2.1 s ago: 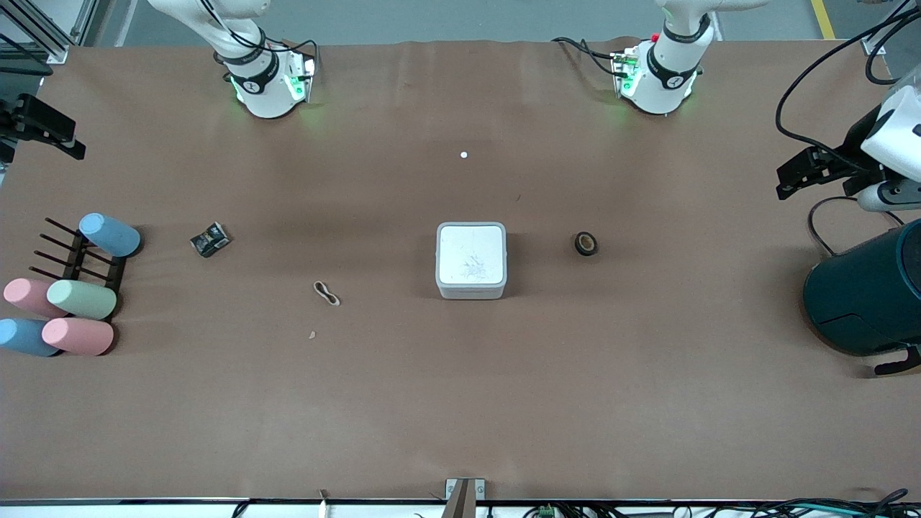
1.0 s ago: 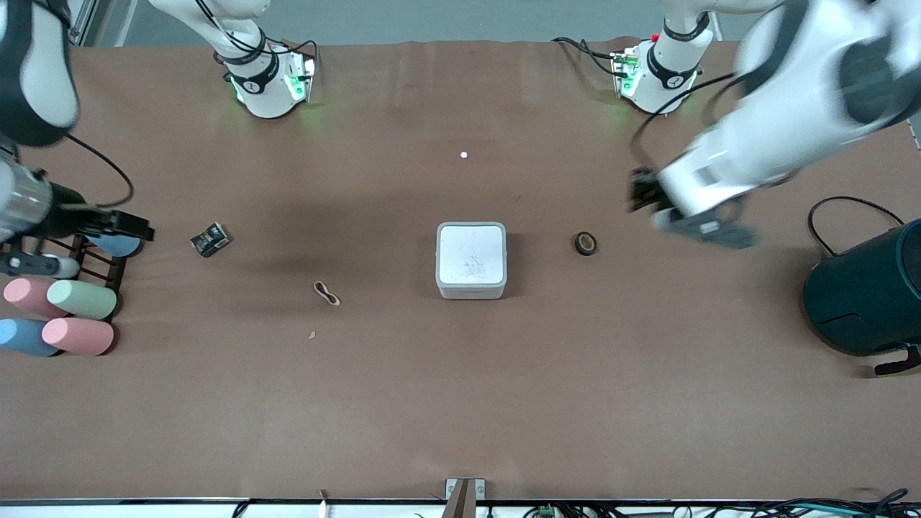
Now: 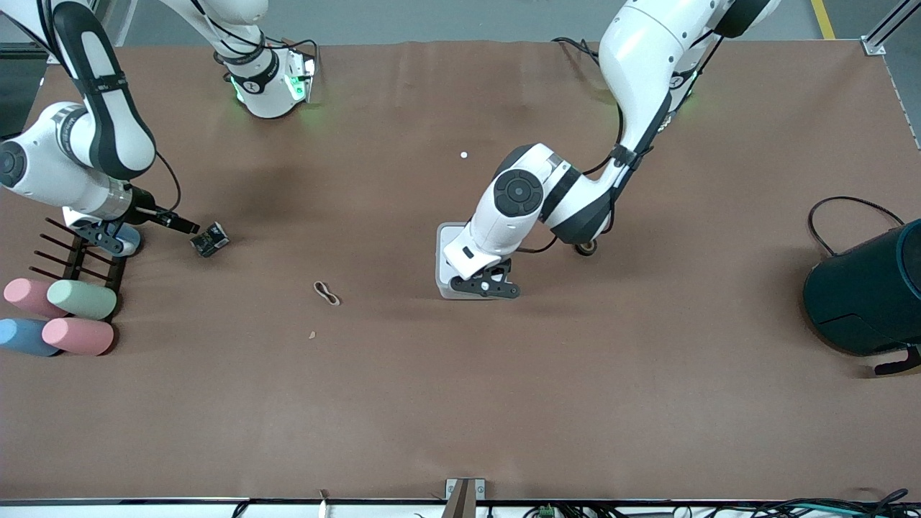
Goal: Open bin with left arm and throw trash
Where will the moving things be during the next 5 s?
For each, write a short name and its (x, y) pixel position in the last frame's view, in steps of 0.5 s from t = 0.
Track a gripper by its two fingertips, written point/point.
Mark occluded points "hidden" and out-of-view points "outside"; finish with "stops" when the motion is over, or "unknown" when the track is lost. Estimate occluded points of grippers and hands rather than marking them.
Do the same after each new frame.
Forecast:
white bin lid: (471, 253) (471, 232) (471, 225) stops
small black packet: (210, 239) (210, 239) (215, 237) (220, 241) (265, 254) (391, 261) (457, 258) (465, 257) stops
robot's left gripper: (470, 275)/(470, 275) (510, 266)/(511, 266) (577, 289)/(593, 290) (561, 266)/(599, 271) (569, 250)/(606, 255) (570, 245)/(605, 249) (571, 244)/(591, 246) (562, 245)/(579, 246) (560, 249)/(579, 250) (523, 250)/(543, 251) (480, 240)/(498, 240)
robot's right gripper: (168, 217)/(195, 229) (186, 234)/(211, 248) (201, 241)/(220, 251) (211, 243)/(222, 247) (255, 262)/(268, 264) (395, 278)/(409, 280) (447, 266)/(461, 266) (454, 256)/(471, 256) (438, 258)/(477, 260) (341, 266)/(380, 272) (316, 292)/(350, 287)

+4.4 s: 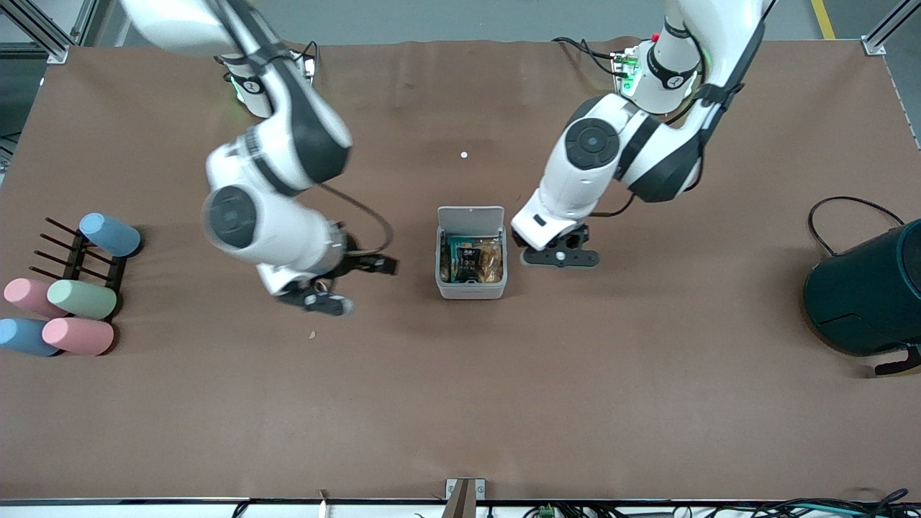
pale rubber band: hidden hidden (327, 294) (327, 294) (327, 294) (333, 304) (396, 295) (464, 253) stops
robot's left gripper: (531, 251)/(551, 252) (480, 239)/(498, 240) (480, 240)/(500, 240) (485, 246)/(526, 244) (587, 277)/(634, 267) (676, 246)/(729, 240) (785, 181)/(848, 180) (790, 186)/(853, 188) (794, 189)/(857, 190) stops
robot's right gripper: (358, 261)/(396, 269) (313, 291)/(348, 287) (314, 299)/(349, 290) (300, 303)/(334, 292) (315, 295)/(338, 288) (328, 300)/(331, 300) (399, 293)/(402, 293) (468, 243)/(471, 243) (470, 242)/(473, 242) (463, 251)/(474, 251) (453, 252)/(481, 254)

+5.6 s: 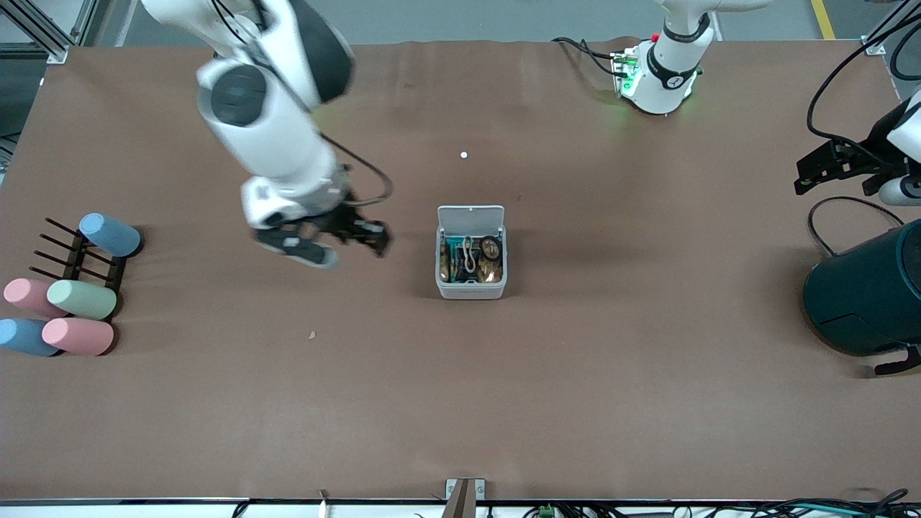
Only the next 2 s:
robot's right gripper: (343, 241)/(377, 252) (150, 197)/(191, 205) (70, 155)/(127, 167) (29, 154)/(88, 165) (10, 140)/(72, 147)

